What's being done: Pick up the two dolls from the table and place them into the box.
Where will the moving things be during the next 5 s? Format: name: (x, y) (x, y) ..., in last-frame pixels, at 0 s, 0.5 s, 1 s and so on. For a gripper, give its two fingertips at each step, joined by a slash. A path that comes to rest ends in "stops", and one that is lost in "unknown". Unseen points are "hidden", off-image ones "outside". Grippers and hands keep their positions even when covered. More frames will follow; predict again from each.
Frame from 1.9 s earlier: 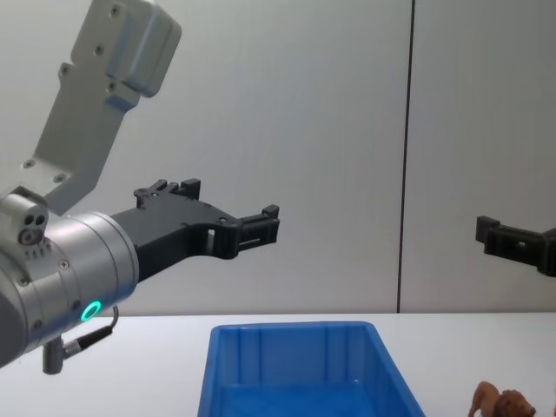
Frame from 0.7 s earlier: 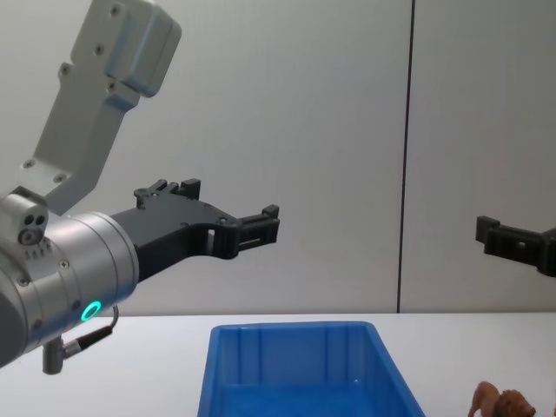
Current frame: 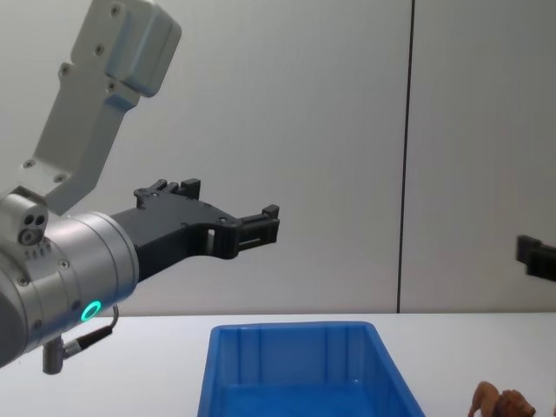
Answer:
brown toy lion: (502, 409) (502, 409) (502, 409) (502, 409) (502, 409) (502, 409) (502, 409) (499, 410) (491, 366) (482, 312) (441, 272)
robot's right gripper: (522, 265)/outside outside (538, 363)/outside (507, 399)/outside outside outside/(539, 406) outside/(528, 411) outside/(513, 415) (485, 408)/(512, 399) (478, 330)/(505, 320) (430, 250)/(456, 242)

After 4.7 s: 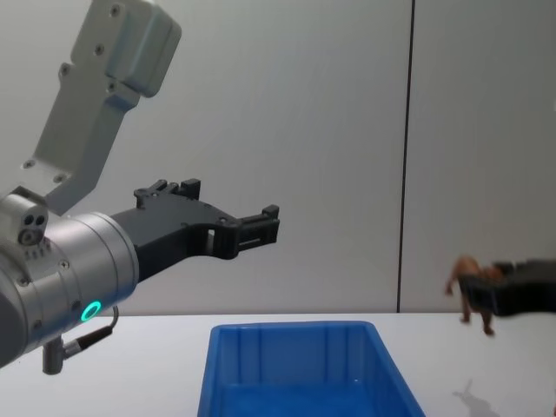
brown toy lion: (478, 290) (416, 260) (363, 271) (345, 411) (335, 415) stops
robot's right gripper: (464, 296)/(491, 286) (403, 233)/(429, 227) (355, 244)/(380, 241) (326, 294)/(366, 293) (310, 311)/(371, 310) (348, 278)/(409, 278) (429, 263)/(494, 268) (525, 276)/outside outside outside outside

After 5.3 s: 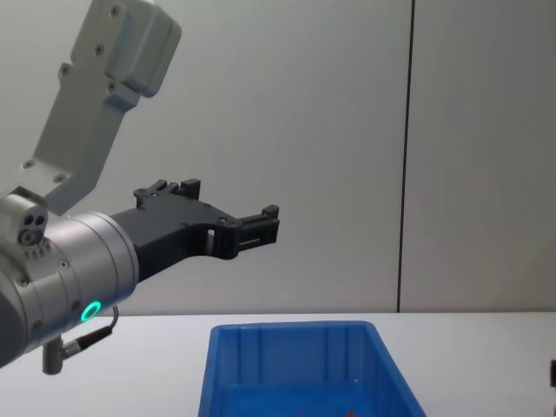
pink toy pig: hidden hidden (554, 402) (542, 362) (525, 312) (492, 258) (431, 240) (390, 280) (327, 366) (296, 406) (295, 407)
robot's right gripper: outside (541, 410)/outside (540, 414)/outside (546, 404)/outside (520, 339)/(544, 341) (464, 260)/(485, 264) (402, 240)/(421, 246) (361, 287)/(380, 294) (341, 324)/(371, 332) (326, 331)/(380, 344) (355, 297)/(411, 310)

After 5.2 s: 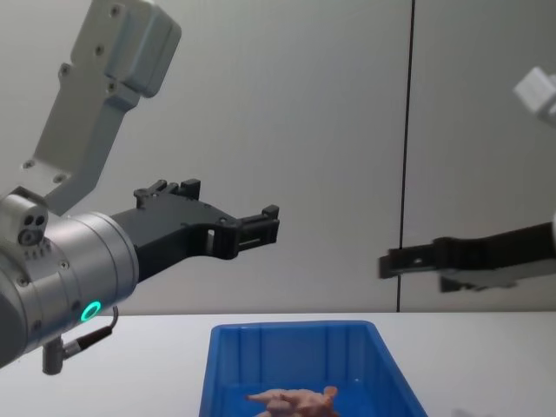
robot's left gripper: (196, 194)/(269, 220) (196, 194)/(269, 220) (194, 193)/(267, 220) (152, 178)/(225, 205) (93, 213)/(169, 238) (74, 297)/(151, 320) (63, 356)/(138, 381) (33, 397)/outside (28, 405)/outside (34, 411)/outside outside
robot's right gripper: (385, 283)/(442, 295) (473, 268)/(536, 275) (518, 248)/outside (533, 240)/outside (537, 238)/outside stops

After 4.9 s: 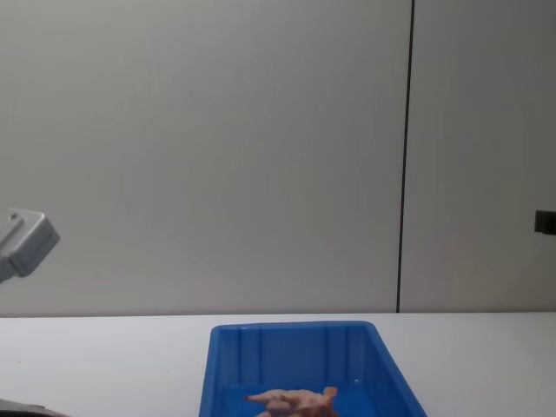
small blue toy: hidden hidden hidden hidden (115, 318) (166, 296) (230, 269) (273, 292) hidden hidden hidden
robot's left gripper: outside outside outside (59, 413)/outside (93, 327)/(117, 332) (161, 257)/(178, 260) (227, 251)/(240, 252) (274, 285)/(286, 288) (280, 298)/(314, 305) (268, 291)/(318, 301) (225, 253)/(278, 262)

